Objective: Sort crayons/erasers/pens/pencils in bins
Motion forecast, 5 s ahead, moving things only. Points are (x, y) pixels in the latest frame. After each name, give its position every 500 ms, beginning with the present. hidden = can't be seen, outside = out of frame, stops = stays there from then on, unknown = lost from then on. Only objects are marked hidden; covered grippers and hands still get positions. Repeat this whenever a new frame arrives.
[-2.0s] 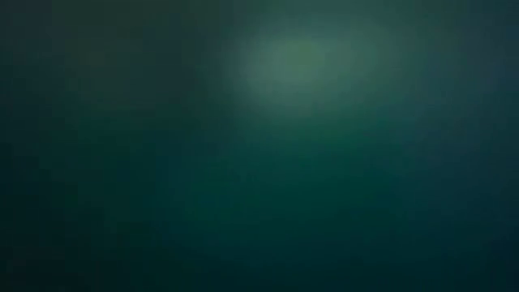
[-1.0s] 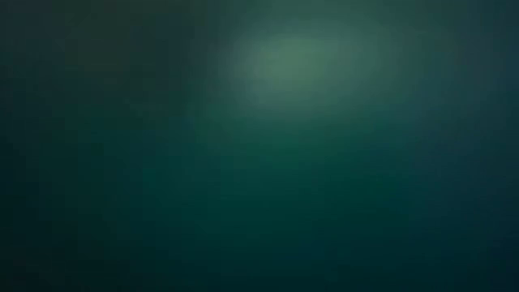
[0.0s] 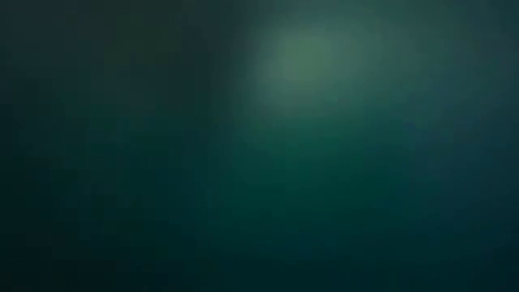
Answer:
teal plastic bin: (259, 146) (259, 146) (259, 146) (259, 157) (262, 163) (267, 159) (273, 156) (274, 160) (274, 166) (265, 159) (259, 152)

